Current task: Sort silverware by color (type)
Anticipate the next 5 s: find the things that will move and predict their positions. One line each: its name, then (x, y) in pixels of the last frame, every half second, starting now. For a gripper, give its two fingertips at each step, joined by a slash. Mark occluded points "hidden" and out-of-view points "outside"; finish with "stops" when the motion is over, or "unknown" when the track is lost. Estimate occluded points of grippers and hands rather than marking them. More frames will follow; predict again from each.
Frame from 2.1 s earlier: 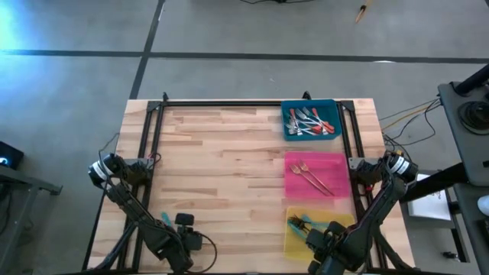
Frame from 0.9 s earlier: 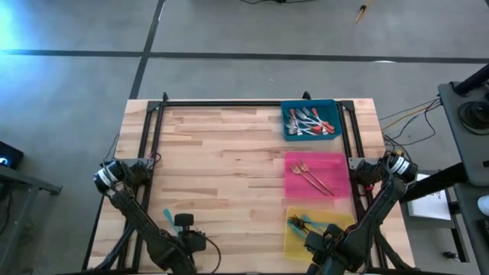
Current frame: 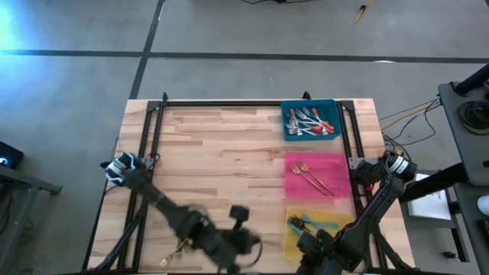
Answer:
gold fork: hidden (273, 228) (276, 230) (278, 221) (265, 201) (262, 202) (260, 193) (248, 182) (243, 178) (245, 174) (259, 167)
robot's left gripper: (259, 240)/(259, 240) (273, 228)/(273, 228) (274, 230)/(274, 230) (278, 223)/(278, 223) (259, 199)/(259, 199) (264, 200)/(264, 200) (264, 193)/(264, 193) (254, 182)/(254, 182) (242, 179)/(242, 179) stops
robot's right gripper: (301, 263)/(303, 260) (300, 273)/(301, 269) (298, 272)/(299, 267) (284, 255)/(286, 251) (293, 215)/(294, 211) (293, 202)/(296, 197) (280, 186)/(283, 181) (269, 188)/(274, 177) (241, 181)/(245, 169) (236, 174)/(240, 163) (238, 171)/(238, 170)

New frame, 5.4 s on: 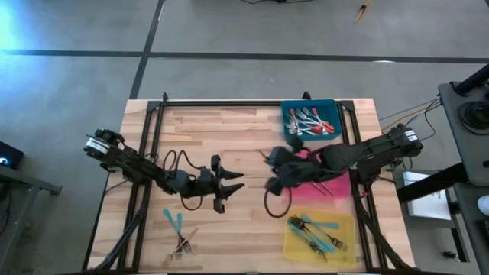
gold fork: (270, 162) (308, 182) hidden hidden hidden hidden hidden hidden hidden hidden (309, 186)
gold fork: (179, 247) (179, 247) (179, 247) (179, 247) hidden hidden hidden hidden hidden (208, 204) (220, 190)
robot's left gripper: (244, 176)/(245, 184) (242, 182)/(242, 191) (215, 182)/(217, 189) (184, 228)/(187, 233) (173, 244)/(177, 252) (181, 244)/(183, 251) (181, 238)/(183, 244) (183, 240)/(183, 241) (185, 233)/(185, 233) (213, 196)/(213, 196) (225, 187)/(225, 187)
robot's right gripper: (265, 160)/(266, 159) (312, 171)/(312, 171) (308, 176)/(311, 171) (291, 189)/(295, 184) (283, 197)/(286, 192) (281, 197)/(284, 192) (280, 197)/(283, 192) (280, 197)/(283, 192) (280, 197)/(283, 192) (250, 199)/(251, 195) (234, 192)/(237, 184)

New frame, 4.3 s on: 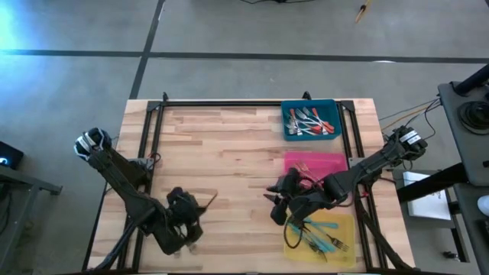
gold fork: (202, 211) (216, 194) (222, 188) (225, 186) hidden hidden hidden hidden hidden hidden hidden
robot's left gripper: (205, 211)/(205, 211) (219, 188)/(219, 188) (226, 183)/(226, 183) (228, 181)/(228, 181) (229, 181)/(229, 182) (228, 194)/(229, 197) (218, 206)/(219, 209) (187, 222)/(188, 225) (175, 229)/(177, 230) (178, 226)/(177, 229) (183, 229)/(181, 232)
robot's right gripper: (265, 195)/(267, 190) (241, 200)/(243, 193) (228, 182)/(232, 174) (226, 172)/(230, 167) (229, 171)/(230, 171) (292, 166)/(292, 166) (307, 169)/(309, 167) (300, 172)/(304, 166) (293, 176)/(297, 171) (294, 182)/(298, 177) (295, 182)/(298, 177)

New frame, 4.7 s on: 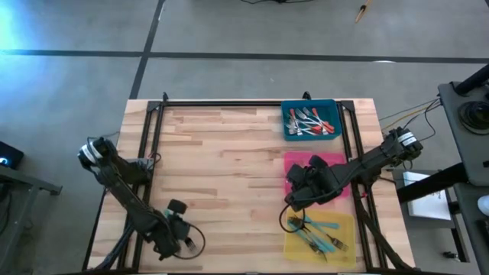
teal-handled fork: (180, 231) (186, 230) (192, 230) (209, 223) (233, 204) (246, 197) (250, 198) (252, 195) (265, 186) (281, 200) (303, 224)
robot's left gripper: (180, 227)/(179, 230) (182, 229)/(181, 231) (184, 232)/(184, 232) (216, 222)/(216, 222) (246, 197)/(246, 197) (256, 195)/(256, 195) (258, 195)/(258, 195) (260, 192)/(260, 192) (260, 188)/(260, 188) (253, 189)/(254, 191) (234, 189)/(235, 190)
robot's right gripper: (294, 182)/(298, 177) (295, 181)/(298, 177) (294, 182)/(297, 177) (281, 188)/(284, 183) (267, 205)/(270, 200) (255, 211)/(260, 202) (251, 199)/(256, 191) (253, 191)/(253, 191) (261, 186)/(261, 186) (286, 210)/(286, 210) (317, 243)/(317, 243)

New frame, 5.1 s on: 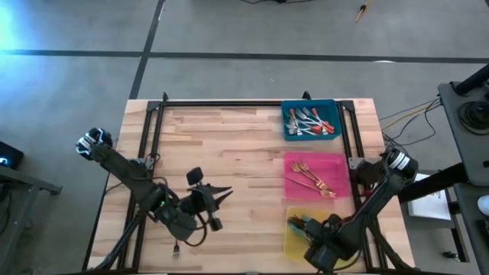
teal-handled fork: (177, 235) hidden hidden (177, 235) (177, 235) (177, 235) (188, 228) (228, 208) (247, 209) (252, 209) (247, 194)
robot's left gripper: (231, 188)/(232, 190) (196, 224)/(197, 226) (177, 234)/(179, 237) (175, 235)/(177, 237) (176, 234)/(179, 236) (176, 233)/(178, 234) (186, 227)/(186, 227) (228, 207)/(228, 207) (252, 204)/(252, 204) (255, 209)/(255, 209) (249, 184)/(249, 184)
robot's right gripper: (318, 243)/(318, 243) (316, 244)/(317, 241) (311, 242)/(314, 236) (310, 244)/(313, 238) (308, 247)/(311, 241) (308, 247)/(311, 241) (308, 247)/(310, 242) (306, 248)/(308, 241) (295, 242)/(298, 236) (283, 257)/(285, 251) (278, 264)/(280, 258)

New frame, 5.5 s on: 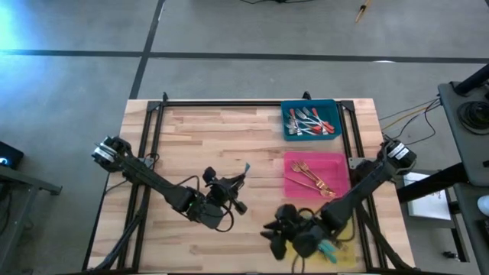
teal-handled fork: (242, 180) (235, 175) (228, 170) (225, 165) (224, 161) (225, 160) (226, 159) (235, 155) (247, 150) hidden hidden
robot's left gripper: (245, 175)/(245, 175) (238, 170)/(238, 170) (230, 165)/(230, 165) (227, 161)/(227, 161) (227, 157)/(227, 157) (227, 156)/(227, 156) (228, 156)/(228, 156) (227, 155)/(228, 156) (232, 159)/(236, 163) (227, 162)/(231, 166) (227, 172)/(231, 177)
robot's right gripper: (261, 235)/(264, 229) (248, 200)/(251, 194) (249, 179)/(253, 171) (235, 159)/(240, 151) (230, 155)/(235, 147) (227, 148)/(231, 142) (226, 147)/(227, 145) (226, 148)/(226, 148) (264, 164)/(264, 164) (295, 219)/(295, 219) (311, 227)/(311, 227)

